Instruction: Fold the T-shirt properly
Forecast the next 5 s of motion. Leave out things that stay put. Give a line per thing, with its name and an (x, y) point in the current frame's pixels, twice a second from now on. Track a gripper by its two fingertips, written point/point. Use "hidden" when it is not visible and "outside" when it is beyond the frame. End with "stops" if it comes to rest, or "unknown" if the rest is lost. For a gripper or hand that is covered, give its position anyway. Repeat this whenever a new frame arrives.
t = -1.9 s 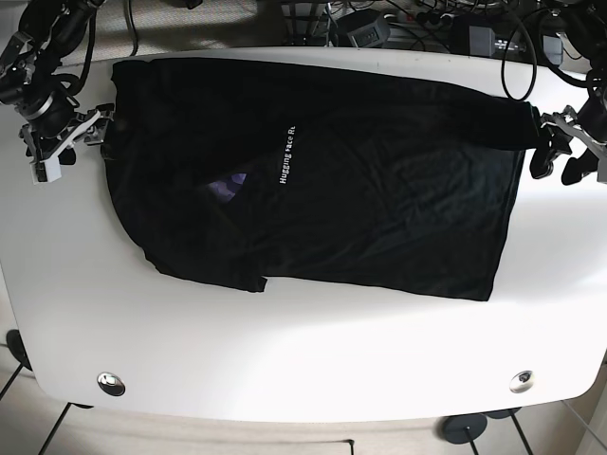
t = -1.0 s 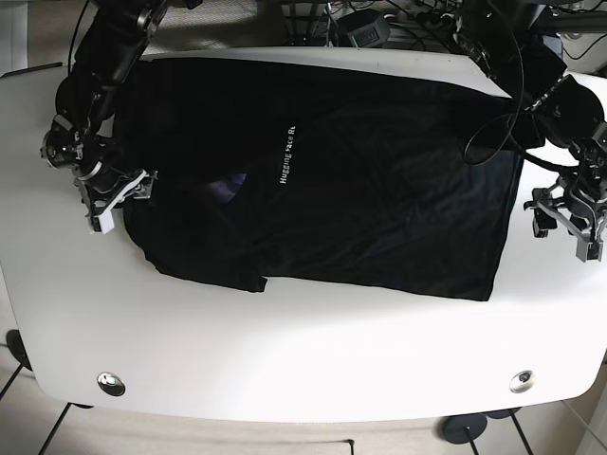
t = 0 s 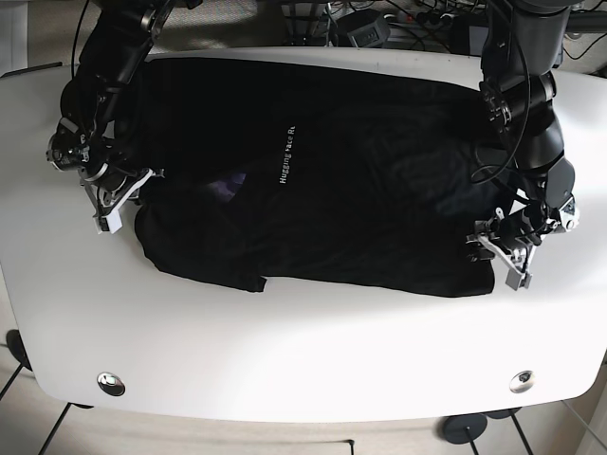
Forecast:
black printed T-shirt: (313, 173) (313, 222) (308, 343) (312, 384) (323, 285) (332, 220) (335, 207) (339, 193) (344, 187) (345, 190) (337, 185)
robot's left gripper: (481, 255)/(467, 256) (497, 256)/(495, 256) (503, 415)/(502, 415) (545, 453)/(544, 453) (536, 233)/(535, 233) (561, 160)/(549, 159) (599, 167)/(576, 163) (593, 161)/(568, 159) (571, 140)/(565, 140) outside (594, 175)/(576, 173)
robot's right gripper: (149, 202)/(146, 202) (144, 212)/(140, 212) (110, 391)/(107, 392) (111, 441)/(107, 442) (142, 214)/(138, 215) (158, 117)/(155, 119) (163, 102)/(117, 115) (197, 89)/(156, 101) (177, 93)/(173, 94) (154, 99)/(150, 100) (150, 96)/(146, 97)

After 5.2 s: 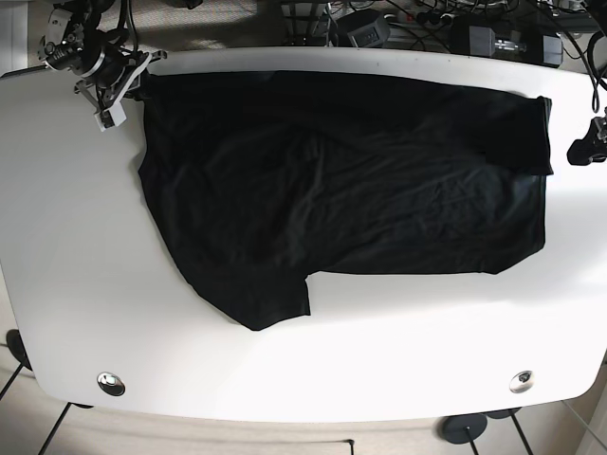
robot's left gripper: (590, 164)/(576, 166) (540, 148)/(511, 132) (561, 117)/(538, 110) (560, 111)/(547, 107) (583, 129)/(580, 129) (585, 149)/(562, 141) (538, 170)/(513, 152) (532, 156)/(507, 139) (531, 141)/(525, 137) (589, 168)/(584, 167) (577, 153)/(555, 146)

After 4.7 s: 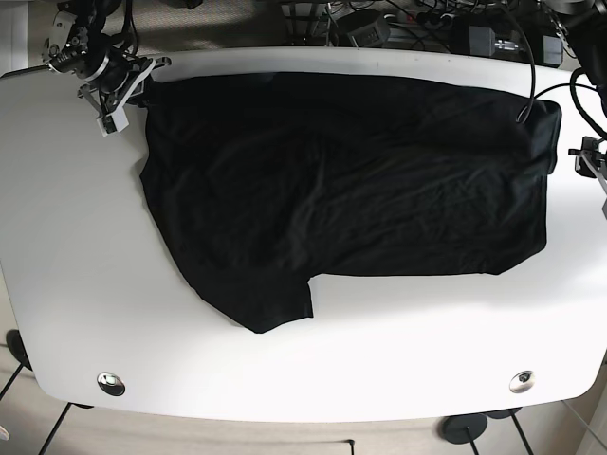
black printed T-shirt: (335, 183) (329, 174) (323, 166) (317, 162) (317, 162) (317, 162) (317, 162) (317, 162) (319, 163) (321, 151) (317, 122)
robot's left gripper: (600, 177)/(579, 172) (578, 128)/(556, 123) (564, 100)/(543, 94) (587, 126)/(564, 119) (551, 192)/(527, 184) (545, 263)/(524, 263) (560, 249)/(529, 253) (537, 228)/(507, 233) (517, 248)/(516, 248) (523, 232)/(522, 232) (528, 170)/(527, 169)
robot's right gripper: (153, 103)/(149, 104) (148, 88)/(144, 89) (137, 78)/(128, 80) (113, 109)/(72, 115) (154, 198)/(113, 207) (185, 264)/(151, 267) (192, 249)/(181, 251) (189, 248)/(186, 249) (176, 251)/(173, 252) (146, 234)/(143, 235) (138, 146)/(135, 147)

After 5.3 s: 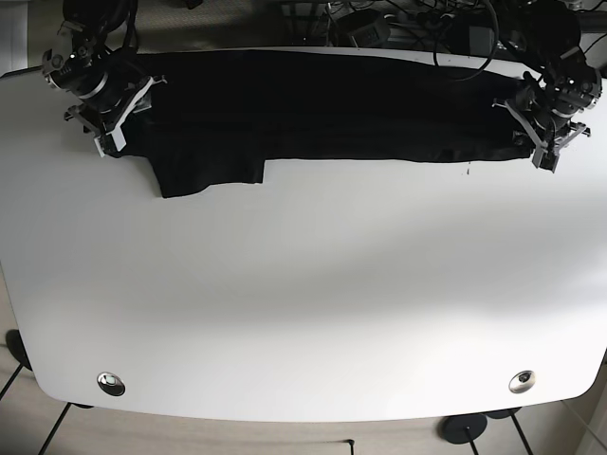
black printed T-shirt: (315, 112) (315, 112) (315, 113) (315, 113) (314, 113) (314, 112) (318, 137) (311, 165) (308, 176) (291, 180) (263, 183)
robot's left gripper: (533, 150)/(517, 145) (520, 176)/(493, 164) (524, 148)/(499, 139) (522, 149)/(498, 142) (523, 149)/(499, 142) (524, 150)/(500, 142) (521, 167)/(497, 161) (562, 205)/(532, 206) (520, 172)/(494, 177) (485, 204)/(479, 202) (349, 199)/(344, 195)
robot's right gripper: (149, 123)/(120, 131) (150, 189)/(105, 197) (189, 187)/(154, 193) (167, 188)/(165, 189) (136, 129)/(134, 129) (174, 126)/(151, 134) (176, 158)/(168, 160) (162, 190)/(154, 192) (162, 188)/(154, 189) stops

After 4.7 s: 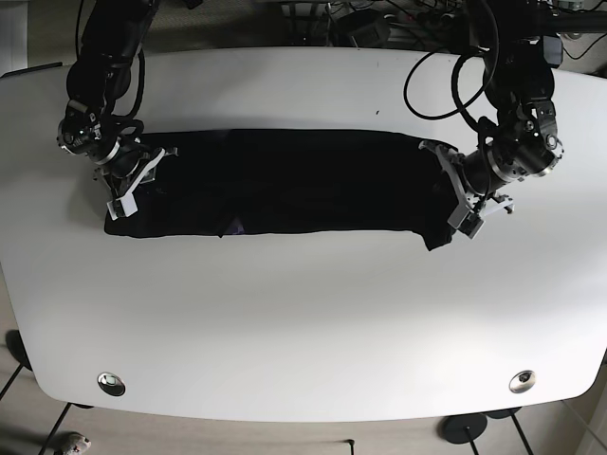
black printed T-shirt: (280, 183) (252, 183) (254, 184) (251, 180) (250, 179) (252, 178) (246, 181) (257, 188) (282, 193) (290, 193) (295, 193)
robot's left gripper: (432, 206)/(427, 202) (325, 200)/(320, 195) (304, 226)/(276, 206) (330, 244)/(301, 223) (379, 200)/(378, 199) (377, 192)/(376, 192) (362, 188)/(361, 188) (339, 190)/(338, 190) (335, 188)/(335, 188) (374, 211)/(373, 210) (478, 211)/(477, 211)
robot's right gripper: (166, 188)/(158, 190) (166, 188)/(158, 190) (171, 189)/(164, 190) (161, 197)/(152, 199) (109, 187)/(80, 173) (165, 188)/(136, 179) (125, 202)/(120, 202) (234, 198)/(229, 199) (314, 205)/(309, 207) (334, 212)/(285, 234) (322, 189)/(272, 212)

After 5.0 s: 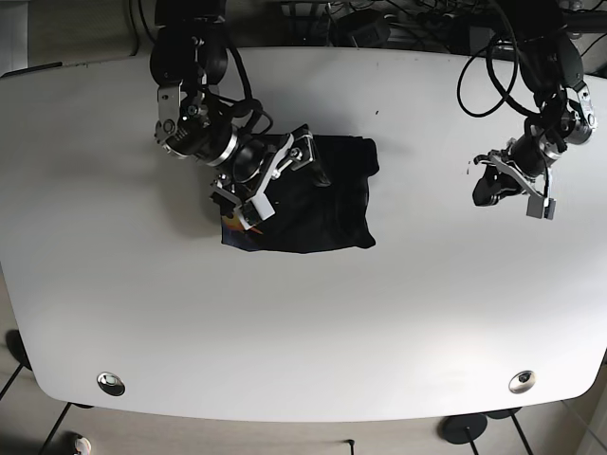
black printed T-shirt: (295, 193) (295, 193) (295, 192) (308, 225) (317, 227) (354, 227) (458, 224) (584, 179) (598, 158) stops
robot's left gripper: (483, 208)/(482, 208) (337, 201)/(336, 201) (353, 172)/(352, 172) (368, 277)/(367, 277) (372, 317)/(366, 314) (353, 277)/(312, 266) (439, 232)/(406, 220) outside/(603, 158) outside/(579, 237) (467, 277)/(431, 259) (416, 143)/(376, 127)
robot's right gripper: (323, 187)/(273, 211) (240, 259)/(235, 260) (240, 244)/(234, 245) (235, 199)/(230, 201) (253, 181)/(247, 184) (223, 194)/(218, 196) (220, 196)/(215, 198) (213, 202)/(207, 204) (210, 209)/(204, 211) (152, 219)/(145, 221) (157, 145)/(151, 146)

